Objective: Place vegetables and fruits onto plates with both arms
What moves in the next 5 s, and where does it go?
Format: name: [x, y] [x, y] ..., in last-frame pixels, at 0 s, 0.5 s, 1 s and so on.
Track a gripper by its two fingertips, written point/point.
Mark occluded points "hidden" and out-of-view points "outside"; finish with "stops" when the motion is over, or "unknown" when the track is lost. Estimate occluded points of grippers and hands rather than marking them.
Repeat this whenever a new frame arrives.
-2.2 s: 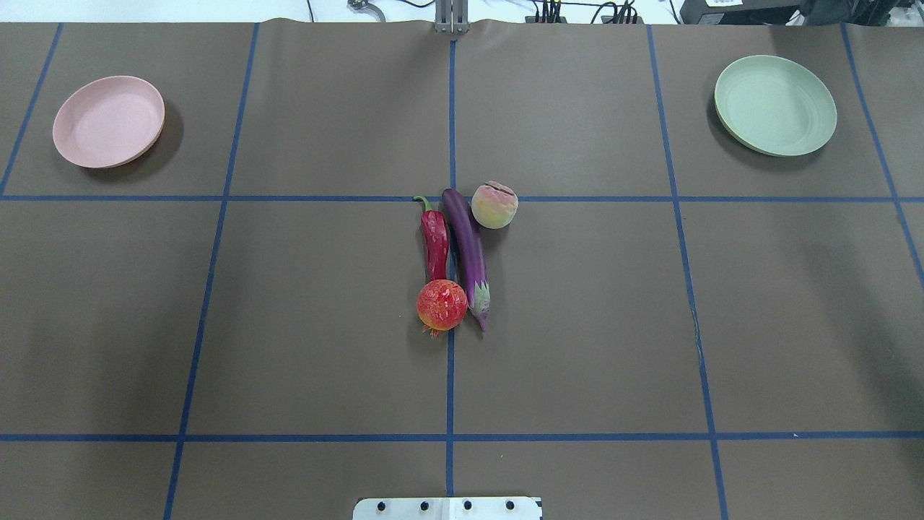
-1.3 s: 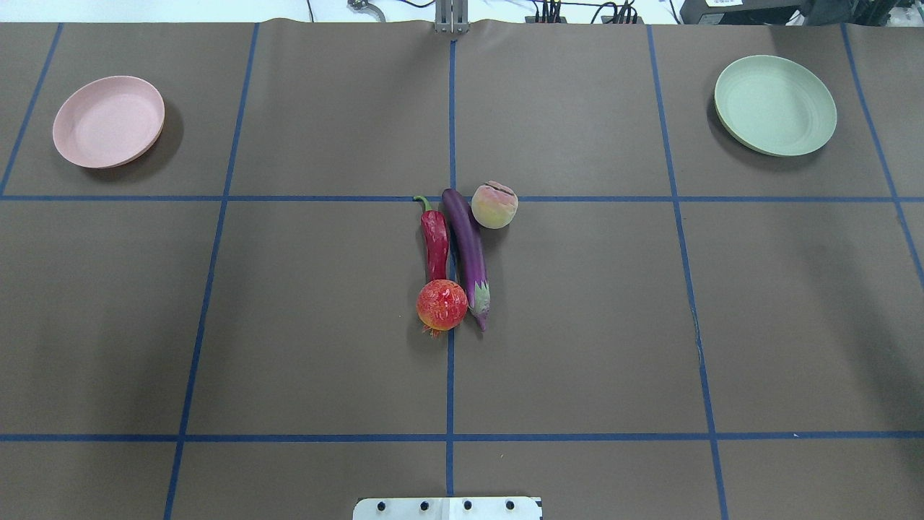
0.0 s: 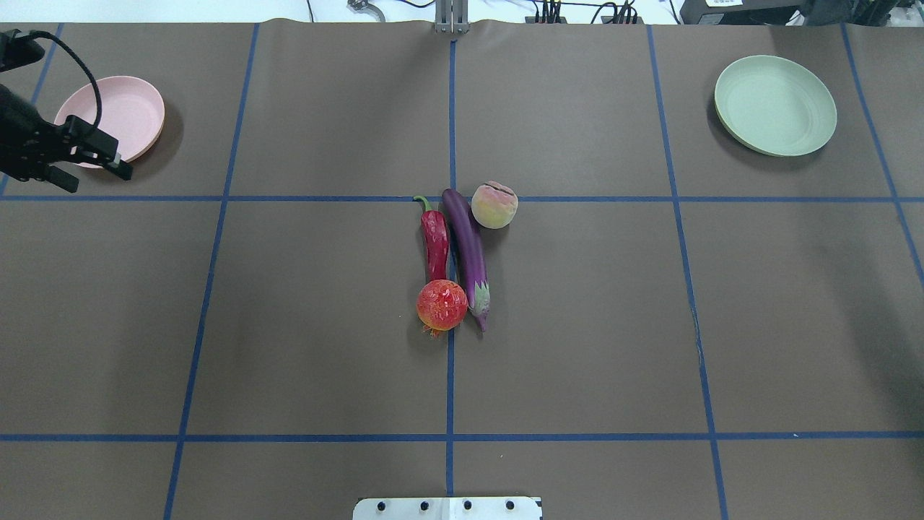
red chili pepper: [435, 243] [435, 243] [435, 243] [435, 243] [435, 243] [434, 243] [410, 225] [337, 166] [207, 127] [113, 111] [115, 113]
robot's left gripper: [81, 186]/[132, 175] [207, 192]/[260, 181] [334, 223]/[387, 217] [391, 245]/[440, 244] [400, 255]/[448, 254] [414, 254]/[453, 254] [422, 238]/[438, 237] [340, 173]/[355, 172] [201, 128]/[217, 129] [90, 115]/[106, 117] [60, 123]/[89, 127]
robot's right gripper: outside outside [916, 212]/outside [913, 212]/outside [912, 212]/outside [913, 213]/outside [909, 213]/outside [841, 194]/[885, 188] [715, 173]/[764, 175] [593, 187]/[645, 196] [522, 201]/[575, 215]

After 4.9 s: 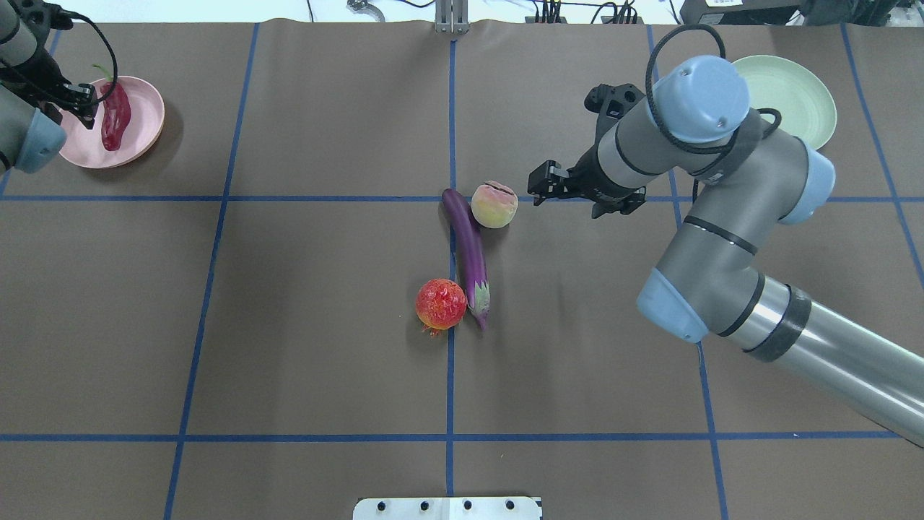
yellow-pink peach: [494, 205] [494, 205] [494, 205] [494, 205] [494, 205] [499, 198] [543, 161] [653, 107] [753, 90] [797, 100] [799, 113]
robot's left gripper: [64, 122]/[88, 126] [49, 120]/[98, 126] [47, 118]/[101, 126] [47, 119]/[102, 126] [47, 119]/[102, 126] [49, 117]/[103, 124] [91, 118]/[145, 121] [186, 140]/[237, 138] [287, 169]/[335, 161] [343, 190]/[392, 182] [374, 204]/[423, 194]
robot's right gripper: [537, 200]/[591, 212] [494, 194]/[544, 215] [475, 195]/[520, 222] [472, 193]/[516, 219] [470, 192]/[514, 217] [475, 191]/[514, 214] [518, 146]/[556, 167] [632, 94]/[673, 109] [739, 80]/[783, 91] [783, 90]/[825, 103] [792, 89]/[839, 108]

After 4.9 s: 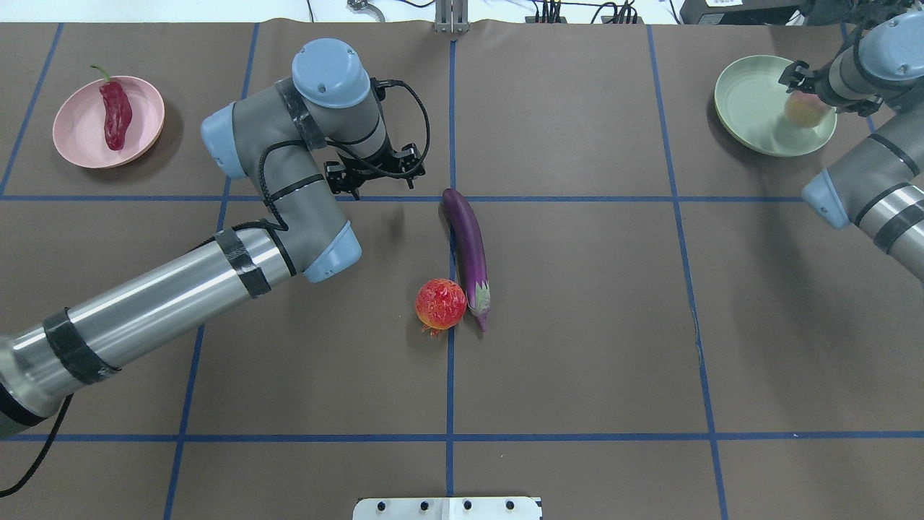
purple eggplant: [469, 256] [469, 256] [469, 256] [469, 256] [472, 256] [472, 181] [359, 108] [199, 88] [129, 121] [124, 131] [117, 126]
yellow-pink peach: [806, 107] [781, 128] [795, 126] [778, 111] [787, 118] [806, 123] [794, 116] [795, 117] hidden hidden hidden
robot's left gripper: [361, 196]/[410, 187] [415, 226]/[465, 216] [445, 254]/[495, 247] [449, 258]/[490, 253] [462, 255]/[485, 252] [461, 189]/[482, 184] [357, 110]/[378, 104] [193, 91]/[213, 89] [121, 128]/[141, 129] [117, 141]/[137, 143] [113, 133]/[134, 135]
robot's right gripper: [792, 90]/[837, 107] [789, 83]/[837, 103] [780, 83]/[826, 105] [778, 91]/[825, 115] [776, 98]/[823, 123] [772, 96]/[819, 121] [748, 95]/[797, 120] [720, 106]/[769, 131] [710, 110]/[759, 136] stops

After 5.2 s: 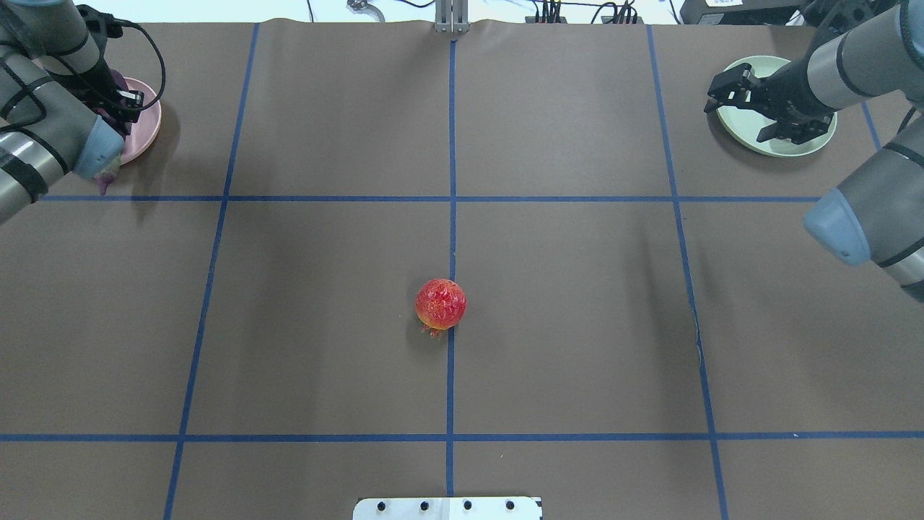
red pomegranate: [442, 305] [442, 305] [442, 305] [442, 305] [442, 305] [442, 305] [442, 305] [442, 305] [442, 305] [469, 255] [528, 193]
robot's left gripper: [108, 131]/[128, 132] [97, 124]/[133, 128] [83, 100]/[139, 103] [94, 88]/[149, 91] [97, 88]/[152, 90] [97, 88]/[152, 90] [97, 89]/[152, 91] [98, 89]/[153, 91] [98, 90]/[153, 92] [101, 87]/[156, 89] [112, 83]/[168, 82]
robot's right gripper: [708, 109]/[756, 136] [701, 112]/[750, 139] [650, 142]/[696, 173] [547, 220]/[592, 256] [464, 293]/[515, 322] [428, 309]/[479, 335] [423, 301]/[473, 325] [414, 291]/[462, 315] [416, 290]/[463, 313] [428, 265]/[465, 289] [508, 171]/[544, 197]

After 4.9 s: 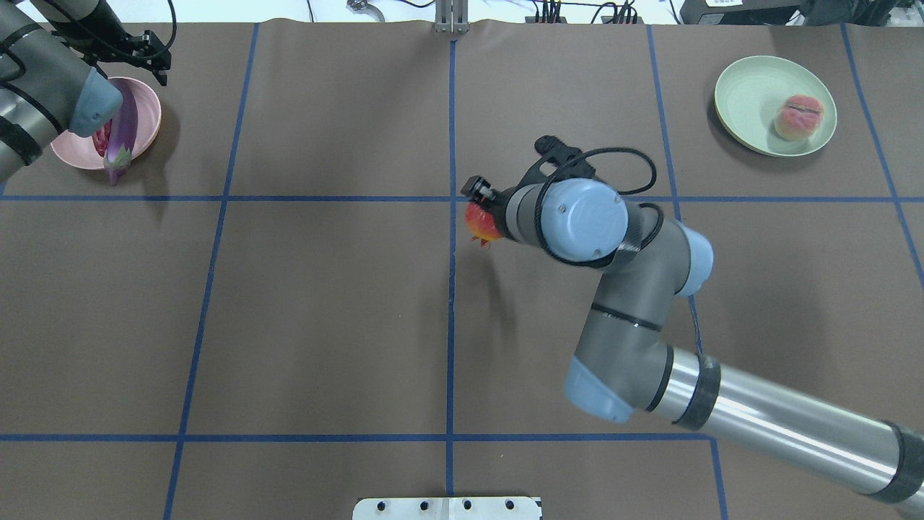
red pomegranate: [489, 217] [630, 130] [729, 72] [740, 73] [751, 73] [759, 78] [756, 93] [748, 104] stops
robot's left gripper: [108, 84]/[163, 84] [128, 87]/[183, 83] [145, 98]/[199, 92] [148, 98]/[202, 92] [149, 93]/[203, 87] [120, 92]/[176, 87] [35, 105]/[92, 107] outside/[11, 142] outside outside outside
robot's right gripper: [475, 200]/[511, 226] [619, 97]/[655, 121] [735, 55]/[773, 76] [753, 69]/[792, 90] [747, 67]/[791, 92] [772, 37]/[817, 65] [848, 35]/[900, 58] outside outside outside outside

